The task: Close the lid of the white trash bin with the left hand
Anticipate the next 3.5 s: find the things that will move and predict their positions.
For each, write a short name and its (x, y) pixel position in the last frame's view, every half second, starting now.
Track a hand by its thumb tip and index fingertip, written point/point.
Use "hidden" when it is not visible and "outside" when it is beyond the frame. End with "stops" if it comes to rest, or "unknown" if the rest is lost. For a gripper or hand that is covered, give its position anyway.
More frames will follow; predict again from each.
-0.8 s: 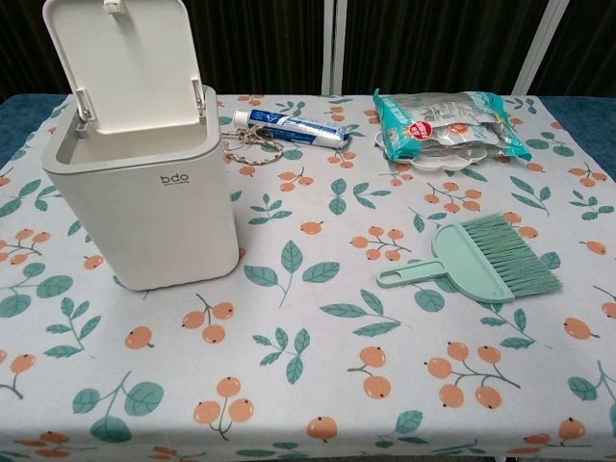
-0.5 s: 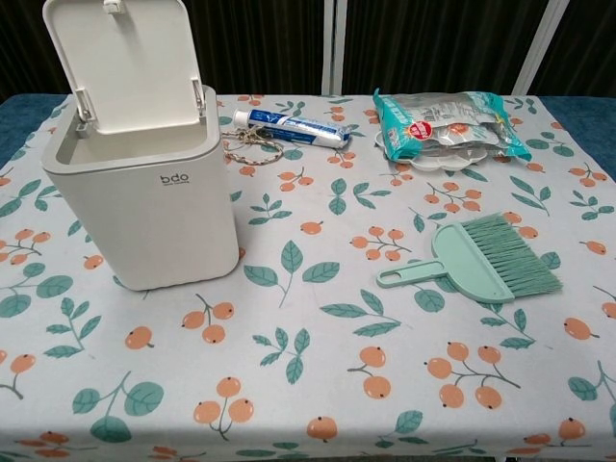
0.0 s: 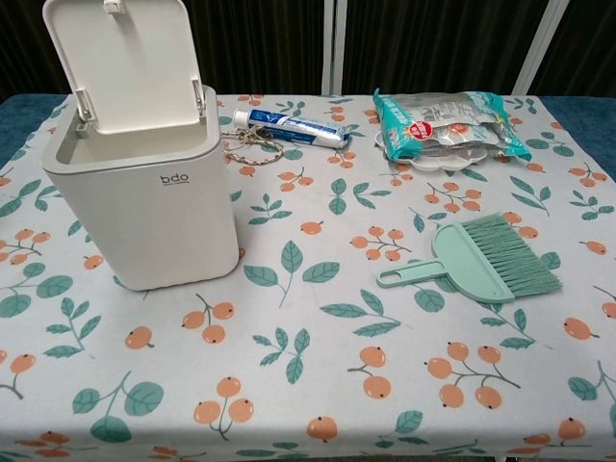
white trash bin lid: (127, 60) (127, 60) (127, 60) (121, 66) (125, 98) (133, 122) (139, 126) (138, 125)
left hand: outside outside (0, 19)/(82, 24) (0, 54)/(93, 39) (4, 110)/(108, 87) (22, 182)/(117, 125) (45, 232)/(124, 139) outside

